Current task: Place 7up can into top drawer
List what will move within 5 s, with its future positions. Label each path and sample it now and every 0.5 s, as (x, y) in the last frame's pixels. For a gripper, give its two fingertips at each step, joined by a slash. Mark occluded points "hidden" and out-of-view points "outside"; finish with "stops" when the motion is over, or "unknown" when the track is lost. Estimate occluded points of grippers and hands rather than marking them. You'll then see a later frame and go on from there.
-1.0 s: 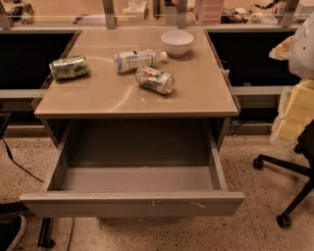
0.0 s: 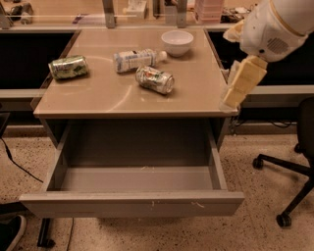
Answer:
silver 7up can: (155, 80) (155, 80) (155, 80) (155, 80) (155, 80) (155, 80) (155, 80) (155, 80) (155, 80) (154, 80) (162, 81)
robot gripper: (227, 108)/(225, 36) (192, 94)/(191, 30) (173, 87)/(173, 29) (177, 90)/(182, 31) (173, 88)/(184, 34) (168, 87)/(181, 39) (160, 91)/(173, 50) (152, 96)/(166, 62) (149, 92)/(158, 71) (150, 90)/(157, 73) (159, 90)/(166, 74)

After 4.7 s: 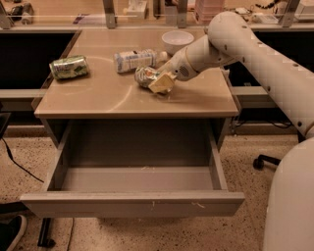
silver 7up can: (153, 80) (166, 82) (179, 93) (187, 113) (185, 124) (182, 132) (178, 142) (177, 150) (177, 157) (178, 162) (179, 162)
robot gripper: (150, 89)/(156, 74) (164, 90)/(170, 74) (177, 102)/(184, 84) (184, 122)/(191, 103) (182, 133)/(189, 114) (179, 141)/(186, 123) (176, 151)/(183, 134) (174, 159)/(181, 143) (174, 165)/(181, 151) (174, 170)/(182, 155) (175, 170)/(182, 155)

